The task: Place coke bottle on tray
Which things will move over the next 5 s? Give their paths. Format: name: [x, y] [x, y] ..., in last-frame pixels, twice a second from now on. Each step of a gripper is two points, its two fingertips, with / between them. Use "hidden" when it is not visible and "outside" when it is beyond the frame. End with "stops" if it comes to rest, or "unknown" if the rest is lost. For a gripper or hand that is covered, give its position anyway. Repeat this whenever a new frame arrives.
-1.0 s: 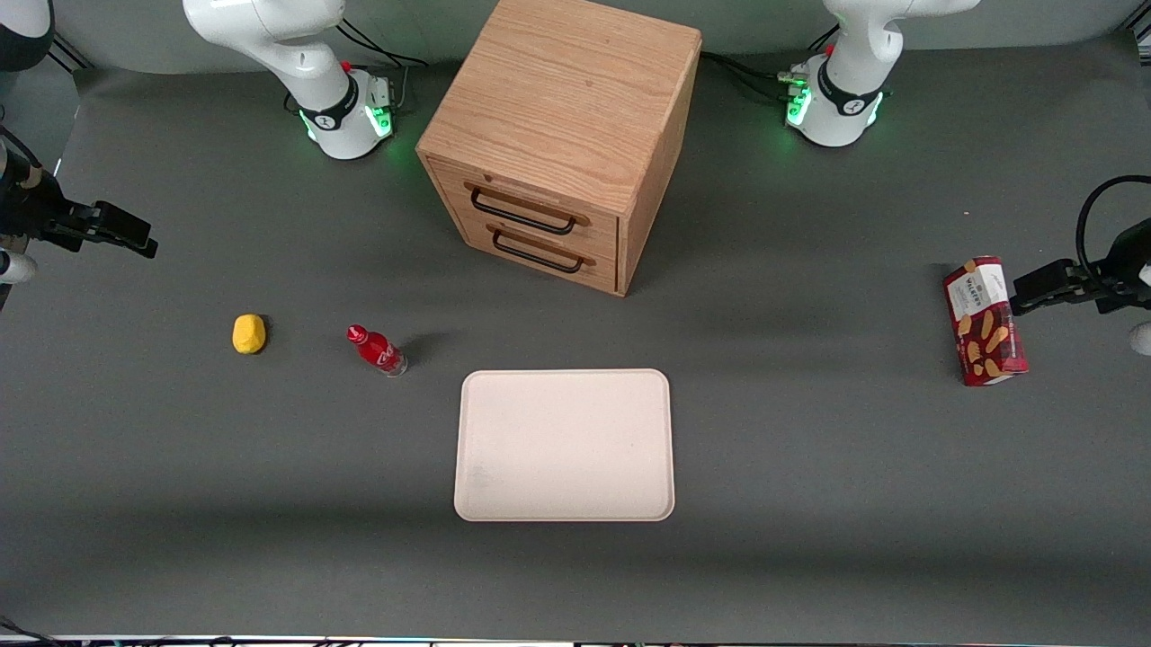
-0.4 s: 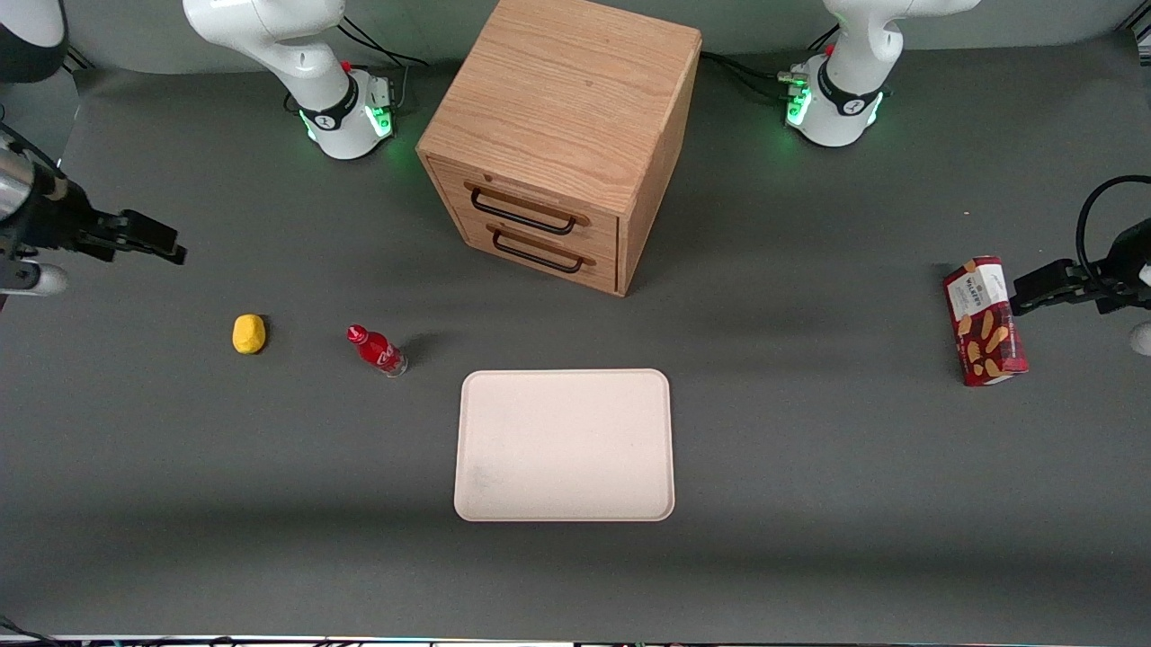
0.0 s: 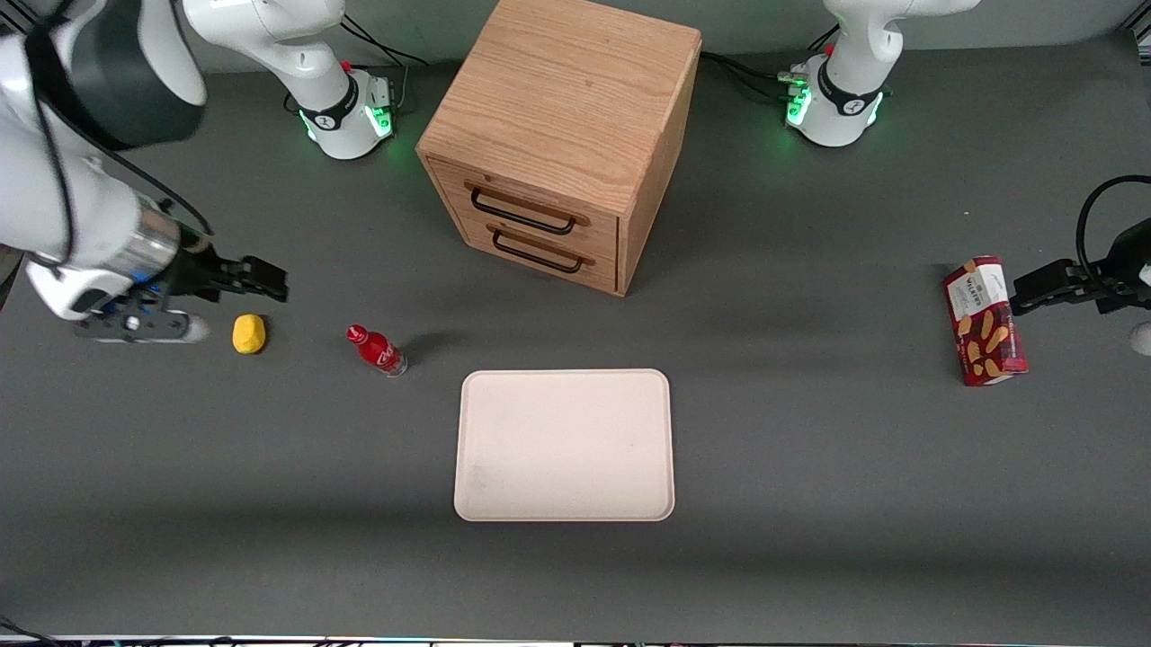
red coke bottle: [378, 350] [378, 350] [378, 350] [378, 350] [378, 351] [378, 354] [366, 355] [342, 355] [317, 362] [352, 402] [411, 448]
gripper: [223, 296]/[285, 296] [298, 328]/[353, 328] [331, 330]/[381, 329] [335, 337]/[385, 336] [342, 341]/[386, 340] [356, 343]/[376, 343] [349, 346]/[369, 345] [299, 336]/[324, 336] [257, 334]/[284, 332] [310, 380]/[338, 376] [392, 445]/[417, 441]

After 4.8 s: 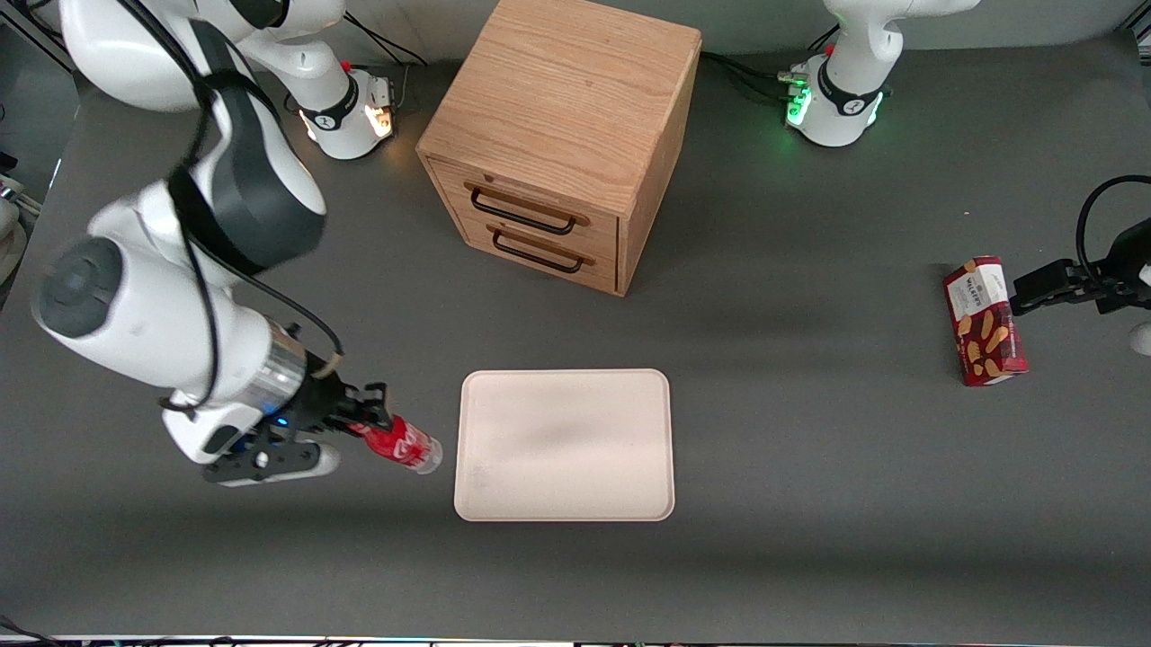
red coke bottle: [399, 442] [432, 460] [465, 477] [475, 485] stops
gripper: [361, 427]/[386, 423] [424, 459]/[447, 455] [445, 470]/[468, 466] [454, 476]/[476, 472] [449, 478]/[471, 474] [450, 476]/[472, 473] [433, 477]/[484, 469] [428, 480]/[483, 471] [337, 435]/[400, 430] [205, 332]/[269, 333] [124, 260]/[188, 261]

